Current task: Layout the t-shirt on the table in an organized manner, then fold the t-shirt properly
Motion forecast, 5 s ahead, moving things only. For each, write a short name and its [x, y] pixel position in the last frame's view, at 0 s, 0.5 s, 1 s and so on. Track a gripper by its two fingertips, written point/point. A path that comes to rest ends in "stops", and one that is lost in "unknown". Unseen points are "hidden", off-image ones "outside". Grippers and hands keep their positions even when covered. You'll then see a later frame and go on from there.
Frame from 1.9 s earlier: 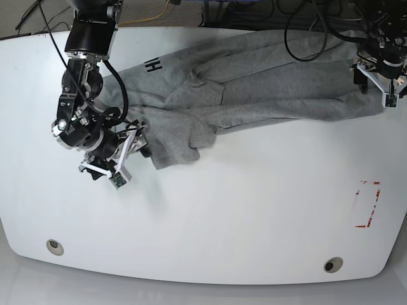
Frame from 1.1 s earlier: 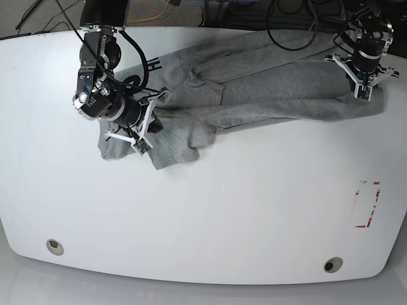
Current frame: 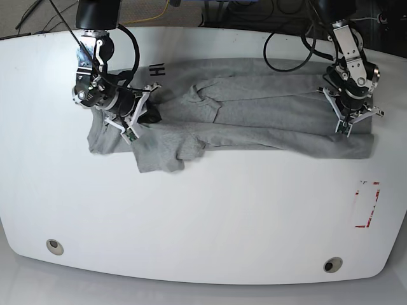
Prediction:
grey t-shirt: [223, 111] [211, 114] [211, 113] [211, 112] [211, 112] [211, 112] [211, 112] [211, 112] [211, 112] [212, 110] [213, 109]
robot's left gripper: [335, 118]/[335, 118] [327, 123]/[327, 123] [337, 134]/[327, 128] [339, 142]/[326, 135] [342, 159]/[328, 152] [350, 164]/[336, 158] [350, 164]/[336, 158] [350, 164]/[336, 158] [350, 164]/[336, 158] [349, 163]/[335, 157] [346, 161]/[332, 155]
robot's right gripper: [151, 119]/[151, 119] [135, 123]/[133, 123] [135, 134]/[124, 141] [143, 162]/[119, 173] [139, 177]/[117, 180] [137, 172]/[117, 173] [141, 169]/[126, 170] [141, 168]/[133, 168] [134, 164]/[134, 164] [148, 137]/[147, 137] [168, 120]/[168, 121]

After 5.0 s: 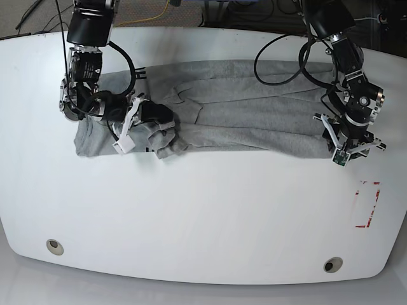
robot's left gripper: [346, 161]/[332, 155] [344, 162]/[331, 155] [344, 161]/[331, 155] [342, 160]/[329, 154] [362, 167]/[348, 162] [375, 157]/[361, 154] [368, 162]/[344, 158] [369, 169]/[337, 165] [369, 166]/[338, 161] [362, 162]/[331, 159] [353, 161]/[336, 159]
robot's right gripper: [168, 120]/[168, 121] [180, 98]/[179, 98] [184, 65]/[171, 81] [168, 101]/[154, 119] [156, 138]/[147, 147] [155, 129]/[155, 129] [154, 123]/[154, 123] stops

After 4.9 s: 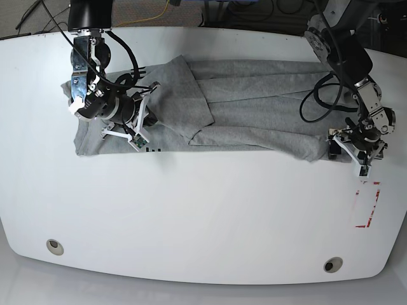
grey t-shirt: [213, 108] [217, 109] [221, 109] [223, 109] [223, 107] [222, 105] [228, 102] stops
robot's left gripper: [356, 161]/[334, 159] [345, 160]/[344, 159] [349, 160]/[348, 160] [355, 162]/[354, 162] [362, 144]/[361, 144] [359, 119]/[358, 119] [370, 112]/[367, 111] [382, 105]/[357, 97] outside/[383, 118] [395, 115]/[367, 112] [356, 88]/[355, 88]
robot's right gripper: [154, 123]/[154, 123] [154, 123]/[154, 123] [154, 123]/[154, 123] [153, 120]/[153, 120] [153, 120]/[153, 120] [154, 120]/[154, 120] [154, 120]/[154, 120] [154, 128]/[154, 128] [165, 155]/[165, 155] [195, 144]/[195, 144] [199, 112]/[199, 112]

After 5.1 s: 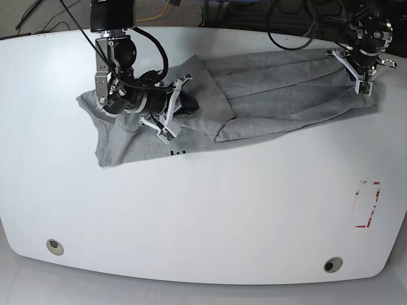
grey t-shirt: [228, 102] [219, 109] [211, 116] [206, 117] stops
robot's left gripper: [354, 83]/[354, 83] [345, 88]/[345, 88] [335, 112]/[334, 112] [338, 119]/[337, 119] [374, 139]/[352, 132] [396, 129]/[366, 128] [375, 137]/[343, 135] [359, 130]/[329, 128] [349, 133]/[318, 129] [339, 129]/[326, 128] [331, 126]/[329, 126]
robot's right gripper: [195, 111]/[195, 111] [180, 112]/[180, 112] [160, 117]/[160, 117] [150, 117]/[150, 117] [150, 117]/[149, 117] [152, 117]/[152, 117] stops

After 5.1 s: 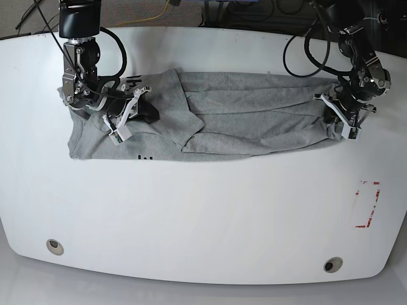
grey t-shirt: [203, 116] [194, 121] [181, 120] [170, 120] [166, 120] [167, 120] [167, 119] [166, 120] [164, 125] stops
robot's left gripper: [328, 125]/[326, 124] [294, 139]/[292, 138] [251, 137]/[250, 136] [221, 142]/[219, 141] [201, 135]/[199, 134] [191, 134]/[182, 124] [189, 152]/[167, 125] [238, 177]/[212, 152] [240, 159]/[220, 139] [232, 137]/[232, 137] [232, 136]/[232, 135]
robot's right gripper: [155, 118]/[155, 118] [157, 118]/[157, 118] [157, 118]/[157, 118] [158, 118]/[158, 118] [161, 120]/[161, 120] [163, 120]/[162, 120] [163, 120]/[162, 120] [162, 122]/[162, 122] [158, 132]/[158, 132] [157, 149]/[154, 151] [118, 169]/[95, 175]

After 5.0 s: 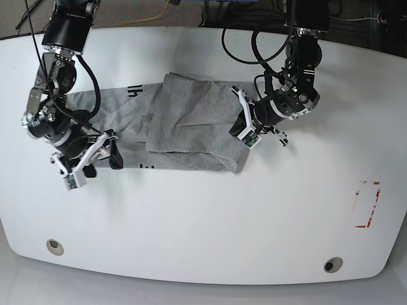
grey t-shirt: [164, 125] [164, 125] [164, 125] [164, 125] [164, 125] [166, 125] [168, 125] [169, 125] [179, 128] [198, 130] [207, 129]
robot's right gripper: [118, 169]/[95, 175] [78, 159]/[52, 152] [72, 147]/[52, 137] [76, 144]/[57, 134] [107, 145]/[86, 139] [115, 143]/[95, 139] [109, 135]/[105, 135] [108, 146]/[105, 146] [130, 154]/[128, 154] [175, 155]/[172, 156] [192, 158]/[190, 159]

